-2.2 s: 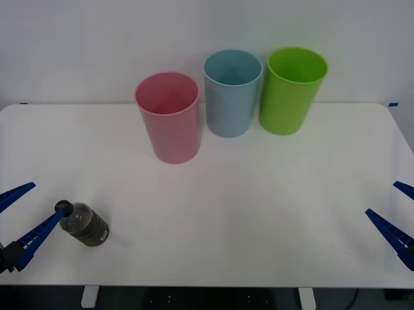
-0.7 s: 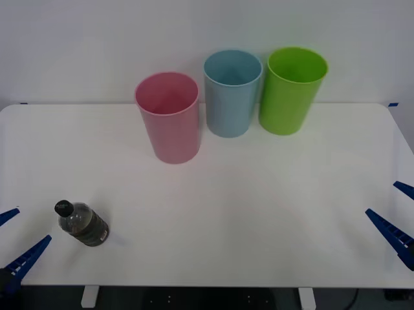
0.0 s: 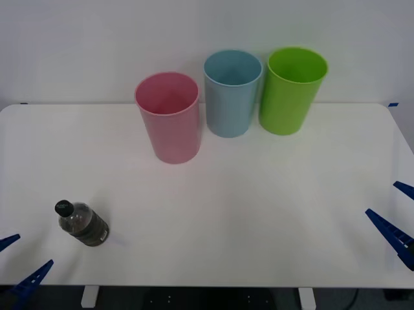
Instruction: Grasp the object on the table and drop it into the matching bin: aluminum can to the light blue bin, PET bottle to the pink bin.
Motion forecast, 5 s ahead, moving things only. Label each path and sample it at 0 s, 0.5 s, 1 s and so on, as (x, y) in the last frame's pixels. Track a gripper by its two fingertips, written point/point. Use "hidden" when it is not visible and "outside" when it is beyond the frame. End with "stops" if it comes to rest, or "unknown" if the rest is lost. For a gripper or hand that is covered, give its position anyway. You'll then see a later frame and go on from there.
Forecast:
PET bottle with black cap: (83, 224) (83, 224) (83, 224) (83, 224) (83, 224) (83, 224) (82, 224) (77, 221) (64, 214) (46, 197) (31, 171)
robot's left gripper: (48, 260)/(17, 237) (60, 254)/(31, 233) (76, 249)/(47, 228) (90, 243)/(61, 224) (99, 232)/(70, 215) (105, 227)/(76, 209) (100, 224)/(81, 212) (91, 219)/(85, 215) (79, 214)/(73, 210) (63, 194)/(57, 192) (46, 167)/(40, 165)

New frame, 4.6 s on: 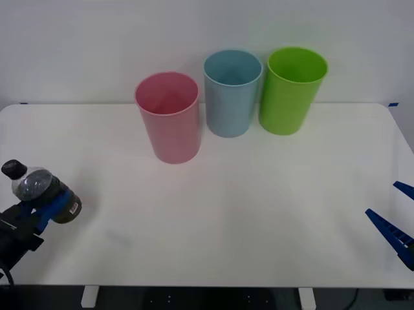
PET bottle with black cap: (43, 192) (28, 165) (28, 130) (42, 91) (74, 68) (108, 55) (137, 49) (147, 47) (158, 89) hidden hidden
robot's left gripper: (60, 189)/(54, 187) (43, 160)/(37, 158) (44, 124)/(39, 122) (58, 89)/(53, 87) (90, 66)/(84, 64) (122, 56)/(117, 54) (150, 52)/(145, 50) (160, 50)/(155, 48) (167, 53)/(147, 45) (165, 53)/(138, 46) (134, 65)/(108, 58)

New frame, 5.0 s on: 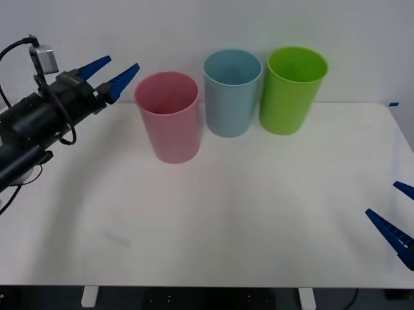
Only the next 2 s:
robot's left gripper: (134, 65)/(108, 58) (96, 94)/(72, 83) (67, 128)/(39, 110) (42, 161)/(16, 140) (27, 185)/(1, 163)

